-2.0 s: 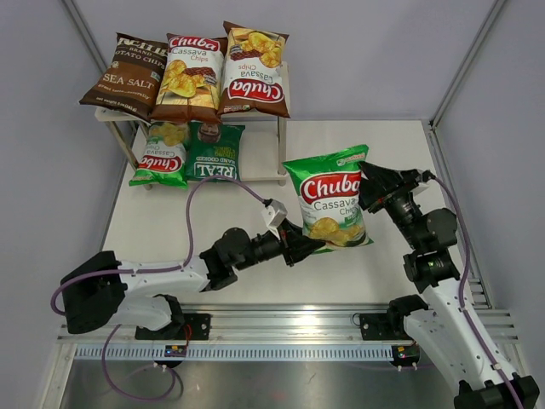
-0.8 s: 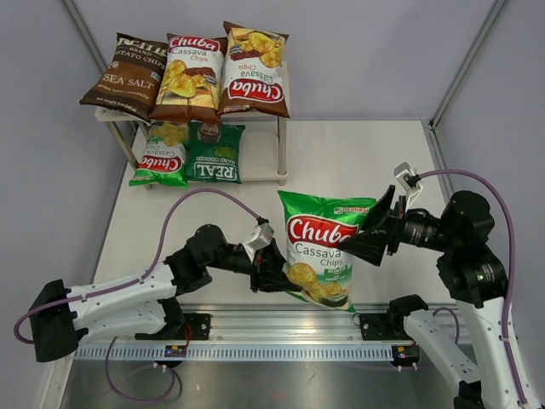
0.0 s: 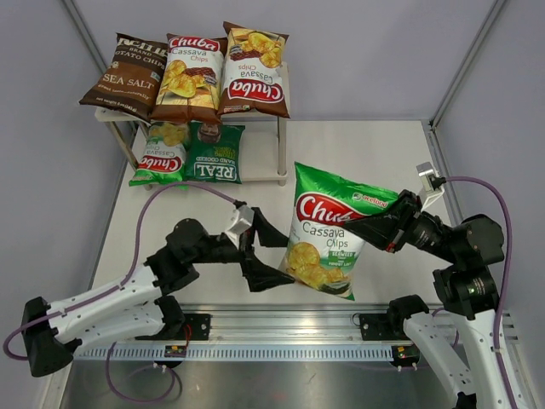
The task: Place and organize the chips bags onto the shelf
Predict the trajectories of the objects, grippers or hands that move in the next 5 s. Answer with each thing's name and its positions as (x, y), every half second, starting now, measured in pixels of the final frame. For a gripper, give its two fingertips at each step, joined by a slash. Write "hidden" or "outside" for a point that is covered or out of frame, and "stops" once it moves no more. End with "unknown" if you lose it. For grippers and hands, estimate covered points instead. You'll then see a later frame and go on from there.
green Chuba cassava chips bag: (330, 232) (333, 193) (338, 180) (340, 175) (336, 180) (322, 194) (284, 209) (252, 211) (234, 190) (230, 159) (241, 144)
robot's left gripper: (295, 244)/(294, 277) (253, 224)/(258, 252) (266, 208)/(267, 234) (299, 198)/(299, 225) (303, 199)/(302, 228) (297, 216)/(297, 221) (268, 246)/(270, 251) (241, 232)/(244, 232) (226, 212)/(230, 210) (224, 180)/(228, 178) (232, 146)/(236, 143)
robot's right gripper: (345, 221)/(346, 218) (355, 186)/(354, 185) (369, 169)/(367, 167) (368, 171)/(366, 169) (362, 177)/(360, 175) (361, 194)/(356, 186) (364, 198)/(378, 198) (374, 198)/(391, 204) stops

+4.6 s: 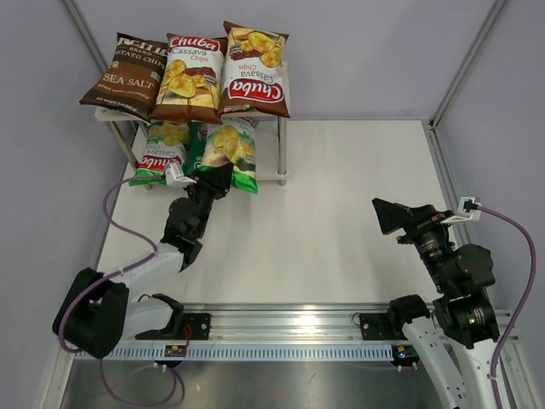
green Chuba cassava chips bag: (231, 151) (245, 141) (254, 140) (259, 145) (259, 150) (258, 149) stops
robot's left gripper: (225, 165)/(229, 163) (239, 143)/(243, 141) (251, 154)/(254, 152) (255, 163)/(263, 156) (248, 170)/(258, 162) (246, 165)/(251, 160) (238, 173)/(252, 162) (213, 167)/(237, 153) (168, 202)/(199, 190) (151, 220)/(185, 217) (153, 225)/(187, 224)
robot's right gripper: (376, 199)/(394, 203) (374, 199)/(393, 201) (371, 201)/(389, 200) (372, 203)/(389, 202) (370, 206)/(386, 203) (370, 207)/(386, 204) (369, 207)/(386, 205) (347, 204)/(369, 207) (355, 200)/(384, 205) (369, 206)/(401, 208) (373, 216)/(405, 216)

